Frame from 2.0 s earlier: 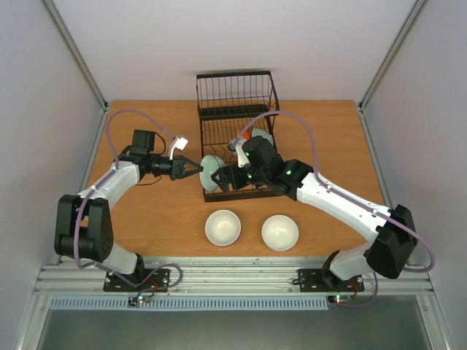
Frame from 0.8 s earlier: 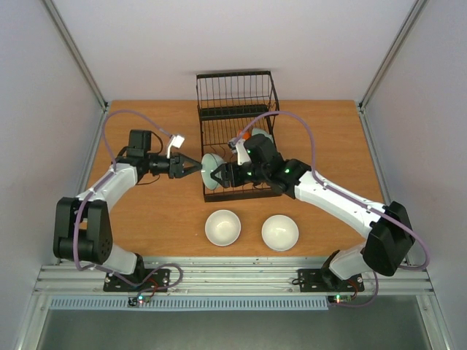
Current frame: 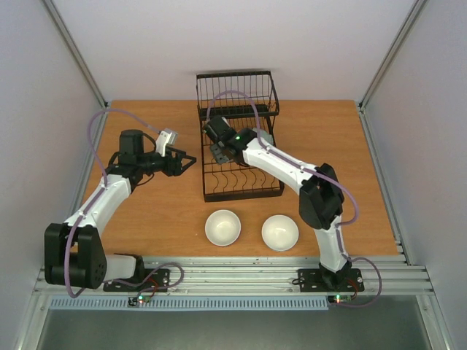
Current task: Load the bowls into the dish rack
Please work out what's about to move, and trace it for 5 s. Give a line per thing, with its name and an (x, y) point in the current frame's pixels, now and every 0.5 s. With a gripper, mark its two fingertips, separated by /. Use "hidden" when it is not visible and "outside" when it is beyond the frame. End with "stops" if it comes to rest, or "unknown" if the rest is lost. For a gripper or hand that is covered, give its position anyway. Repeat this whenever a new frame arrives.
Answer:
robot's right gripper: (223, 150)/(235, 136) (219, 153)/(228, 138) (218, 150)/(226, 136) (219, 152)/(227, 138) (220, 152)/(229, 138) (226, 146)/(236, 131) (233, 150)/(245, 138) (237, 199)/(243, 189) (237, 210)/(243, 202) (237, 215)/(240, 211) (237, 213)/(237, 212)

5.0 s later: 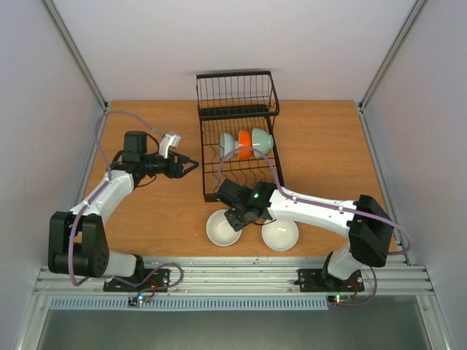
beige bowl with white interior: (224, 227) (222, 208) (220, 183) (209, 173) (203, 169) (201, 171) (201, 173) (200, 173) (200, 172) (209, 170) (218, 166)
robot's left gripper: (190, 158)/(198, 163) (190, 158)/(198, 164) (192, 159)/(200, 165) (194, 161)/(201, 167) (195, 162)/(197, 164) (194, 164)/(195, 165) (197, 166)/(197, 167) (195, 165)/(196, 165) (195, 164)/(195, 164) (195, 163)/(196, 165) (185, 152)/(195, 160)
robot's right gripper: (237, 213)/(238, 212) (239, 190)/(239, 189) (235, 170)/(236, 170) (222, 156)/(223, 156) (219, 153)/(220, 152) (211, 155)/(213, 152) (209, 164)/(224, 148) (202, 178)/(218, 163) (202, 178)/(215, 167) (203, 178)/(217, 166) (216, 169)/(231, 157)

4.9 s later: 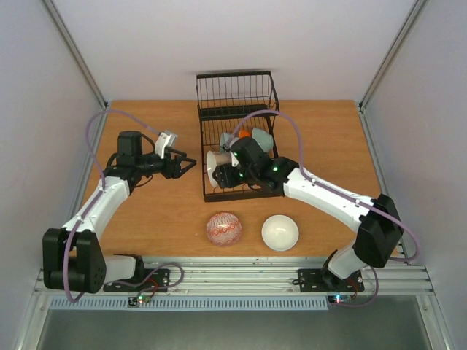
beige bowl with white interior: (218, 168) (215, 156) (212, 151) (211, 148) stops
robot's left gripper: (186, 153)/(195, 161) (182, 151)/(193, 158) (182, 150)/(192, 157) (182, 150)/(192, 157) (182, 152)/(192, 159) (182, 152)/(192, 159) (181, 152)/(192, 159) (183, 153)/(193, 160) (184, 152)/(193, 159) (190, 156)/(199, 163) (230, 193)/(233, 204)
robot's right gripper: (216, 173)/(232, 161) (211, 151)/(227, 137) (208, 151)/(222, 137) (208, 153)/(219, 138) (209, 152)/(218, 137) (210, 153)/(219, 139) (209, 153)/(219, 139) (205, 155)/(219, 137) (201, 150)/(217, 131) (229, 169)/(246, 152) (258, 196)/(278, 181)

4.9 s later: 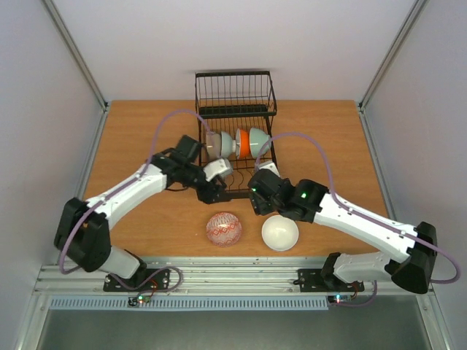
red and blue patterned bowl: (224, 229) (224, 229) (225, 231) (225, 231) (219, 236) (217, 225) (214, 213) (212, 210) (215, 214) stops
robot's left gripper: (227, 186)/(231, 198) (218, 214)/(219, 225) (216, 209)/(218, 223) (217, 210)/(219, 222) (220, 221)/(220, 221) (216, 213)/(216, 213) (211, 198)/(211, 198) (208, 196)/(208, 196) (206, 194)/(206, 194) (207, 192)/(207, 192) (203, 182)/(205, 190)
robot's right gripper: (257, 196)/(276, 180) (257, 200)/(277, 186) (253, 202)/(273, 187) (251, 201)/(271, 187) (251, 201)/(271, 187) (245, 209)/(263, 193) (220, 217)/(235, 203) (215, 214)/(229, 201) (220, 211)/(227, 206) (221, 212)/(222, 212) (229, 206)/(230, 206)

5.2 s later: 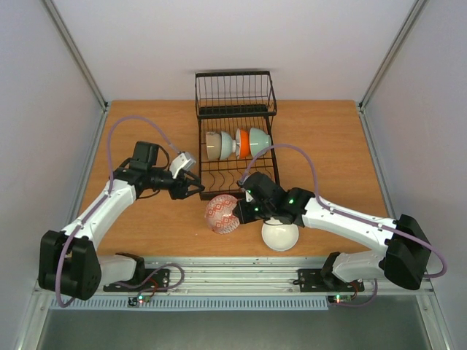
red and blue patterned bowl: (223, 214) (227, 220) (229, 217) (225, 211) (222, 209) (220, 209) (217, 208) (217, 206) (216, 205) (211, 191) (217, 172)
robot's left gripper: (201, 179)/(204, 187) (208, 188)/(208, 197) (205, 198)/(204, 208) (206, 193)/(205, 204) (204, 195)/(203, 208) (206, 200)/(206, 214) (208, 201)/(208, 215) (207, 203)/(208, 213) (207, 201)/(208, 213) (202, 190)/(208, 202) (208, 168)/(217, 183)
robot's right gripper: (234, 208)/(235, 207) (237, 211)/(238, 210) (240, 209)/(241, 208) (233, 203)/(234, 202) (230, 200)/(231, 200) (226, 200)/(227, 199) (224, 199)/(224, 199) (223, 198)/(224, 197) (218, 202)/(226, 191) (231, 194)/(247, 177) (245, 196)/(264, 179)

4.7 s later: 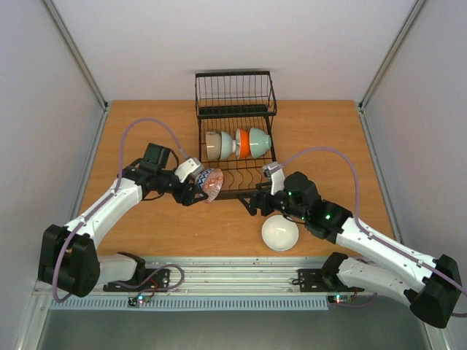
red and blue patterned bowl: (209, 184) (222, 167) (229, 166) (231, 169) (230, 171) (228, 174) (228, 176) (227, 179) (227, 180) (228, 183) (229, 186)
robot's left gripper: (200, 183)/(208, 195) (213, 163)/(222, 180) (220, 159)/(224, 178) (226, 157)/(226, 176) (222, 162)/(221, 180) (221, 163)/(219, 181) (222, 165)/(219, 189) (223, 165)/(220, 191) (223, 167)/(219, 193) (225, 173)/(220, 199) (226, 154)/(231, 181)
robot's right gripper: (240, 194)/(258, 177) (249, 197)/(268, 180) (262, 196)/(283, 180) (268, 197)/(290, 183) (269, 199)/(291, 184) (269, 199)/(291, 185) (270, 199)/(291, 185) (269, 200)/(291, 185) (269, 200)/(291, 186) (273, 202)/(294, 189) (283, 215)/(300, 210)

